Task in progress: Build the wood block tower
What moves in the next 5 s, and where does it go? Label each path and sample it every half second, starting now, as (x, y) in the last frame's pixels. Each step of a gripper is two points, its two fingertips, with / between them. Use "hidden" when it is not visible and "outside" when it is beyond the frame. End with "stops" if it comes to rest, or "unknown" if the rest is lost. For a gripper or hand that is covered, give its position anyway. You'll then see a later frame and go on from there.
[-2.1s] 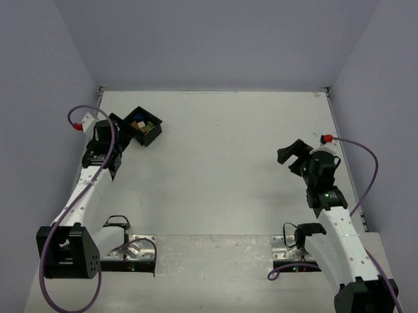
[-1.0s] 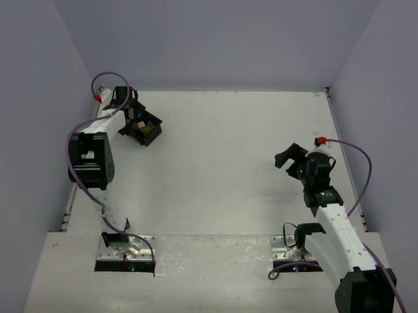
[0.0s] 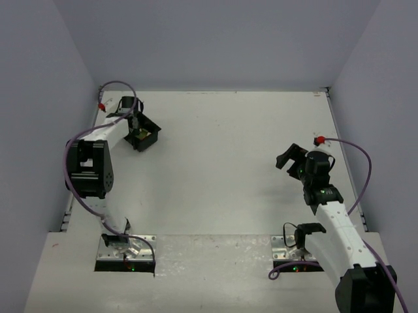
black plastic bin: (142, 132) (189, 128) (199, 132) (195, 132) (189, 145) (190, 150) (192, 154) (192, 154) (204, 139) (189, 110) (142, 94)
green arch block: (144, 134) hidden (201, 143) hidden hidden hidden hidden hidden (222, 179) stops
brown trapezoid block: hidden hidden (202, 127) hidden hidden hidden hidden (234, 162) hidden (236, 162) (236, 162)
blue triangular block: hidden hidden (209, 125) hidden hidden hidden hidden hidden hidden (217, 171) (217, 171)
natural wood cube: hidden (192, 131) (200, 135) hidden hidden hidden hidden (236, 193) (253, 200) stops
flat natural wood square block: hidden (191, 139) (194, 147) hidden hidden hidden hidden hidden (221, 218) stops
red cube: hidden hidden (189, 143) hidden (179, 145) hidden (191, 160) (250, 216) (273, 224) stops
robot's left gripper: (130, 135)/(131, 135) (174, 122)/(175, 122) (191, 114)/(192, 115) (187, 112)/(188, 113) (195, 134)/(195, 135) (198, 141)/(197, 141) (204, 148)/(204, 148) (203, 150)/(203, 151) (210, 127)/(210, 128) (176, 93)/(177, 93) (118, 74)/(119, 74)
robot's right gripper: (279, 156)/(297, 166) (279, 157)/(297, 167) (279, 158)/(297, 168) (275, 158)/(293, 168) (274, 160)/(292, 169) (271, 162)/(289, 171) (271, 162)/(289, 171) (271, 162)/(289, 171) (270, 166)/(288, 174) stops

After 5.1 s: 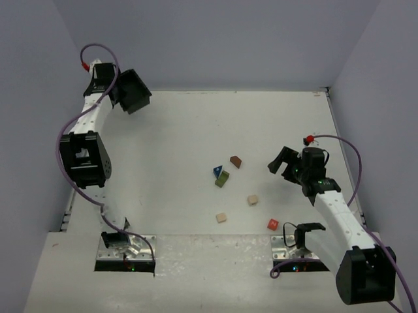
black plastic bin: (133, 91) (118, 122) (119, 133) (118, 141) stops
green arch block: (222, 179) (222, 179) (222, 179) (222, 179) (222, 179) (222, 179) (222, 179) (222, 179) (222, 180) (222, 178) (226, 168)
robot's left gripper: (120, 96)/(121, 95) (107, 131)/(107, 130) (110, 149)/(111, 148) (109, 155)/(115, 140) (151, 121)/(169, 114) (192, 147)/(210, 152) (183, 143)/(203, 147) (181, 142)/(201, 145) (181, 142)/(201, 145) (182, 141)/(202, 144) (217, 158)/(222, 168)
robot's right gripper: (270, 164)/(287, 173) (270, 163)/(287, 173) (270, 164)/(287, 173) (269, 164)/(286, 173) (262, 163)/(278, 168) (243, 176)/(260, 174) (224, 176)/(240, 168) (223, 175)/(231, 170) (223, 174)/(224, 174) (227, 177)/(227, 177) (231, 164)/(231, 164)

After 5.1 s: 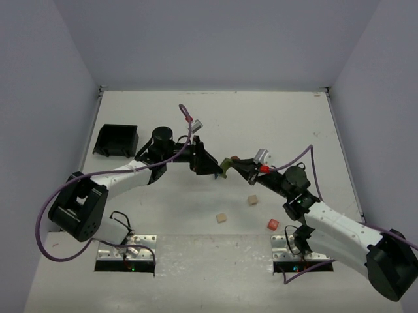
green arch block: (226, 167) (222, 164) (219, 162) (222, 159) hidden hidden hidden hidden (178, 158) stops
robot's left gripper: (219, 162)/(222, 171) (222, 167)/(220, 176) (222, 170)/(221, 173) (223, 169)/(223, 172) (192, 138)/(199, 139) (171, 153)/(178, 153) (174, 159)/(182, 161) (176, 160)/(183, 162) (175, 157)/(187, 161) (173, 144)/(195, 148) (153, 139)/(174, 136)
robot's right gripper: (230, 163)/(230, 163) (226, 160)/(226, 160) (225, 158)/(225, 158) (222, 166)/(231, 151) (238, 158)/(258, 146) (248, 156)/(270, 150) (249, 158)/(271, 151) (249, 159)/(271, 152) (250, 158)/(272, 152) (249, 161)/(271, 154) (246, 163)/(268, 158)

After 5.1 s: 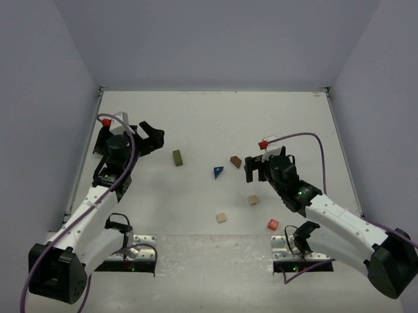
brown trapezoid block: (236, 162) (236, 162) (236, 162) hidden hidden hidden hidden (263, 156) (263, 156) (262, 156) (236, 147)
robot's left gripper: (145, 137)/(164, 132) (158, 142)/(175, 139) (158, 142)/(175, 138) (157, 142)/(175, 138) (157, 142)/(175, 138) (155, 142)/(173, 137) (155, 142)/(173, 138) (155, 143)/(173, 138) (155, 143)/(173, 139) (153, 143)/(171, 139) (137, 149)/(156, 138)
robot's right gripper: (244, 166)/(266, 160) (232, 161)/(250, 153) (233, 163)/(238, 161) (255, 155)/(259, 153) (266, 155)/(270, 154) (261, 156)/(270, 153) (244, 158)/(264, 152) (251, 150)/(272, 150) (256, 153)/(269, 154) (260, 156)/(265, 156) (230, 145)/(235, 145)

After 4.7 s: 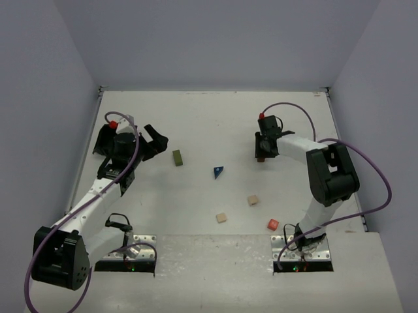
brown trapezoid block: (261, 156) (236, 147) hidden hidden (177, 155) (177, 155) (177, 155) (177, 155) (177, 155) (177, 155) hidden
robot's left gripper: (147, 146)/(166, 139) (129, 149)/(148, 136) (123, 151)/(141, 137) stops
robot's right gripper: (257, 155)/(263, 156) (206, 142)/(211, 141) (179, 147)/(184, 146) (177, 152)/(182, 150) (174, 153)/(180, 152) (173, 153)/(179, 152) (174, 154)/(179, 152) (174, 154)/(180, 153) (173, 155)/(181, 153) (169, 159)/(183, 156) (167, 162)/(187, 157)

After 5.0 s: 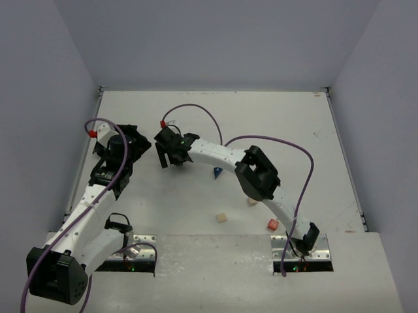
robot's left gripper: (125, 152)/(144, 138) (125, 151)/(143, 137) (128, 151)/(146, 138) (130, 150)/(149, 138) (134, 149)/(152, 138) stops
robot's right gripper: (167, 162)/(186, 157) (172, 156)/(193, 149) (215, 173)/(237, 167) (245, 189)/(267, 188) (243, 200)/(265, 198) (244, 201)/(261, 199) (250, 202)/(256, 201) (216, 172)/(220, 169) (190, 154)/(195, 152) (178, 150)/(184, 149) (173, 151)/(179, 150)

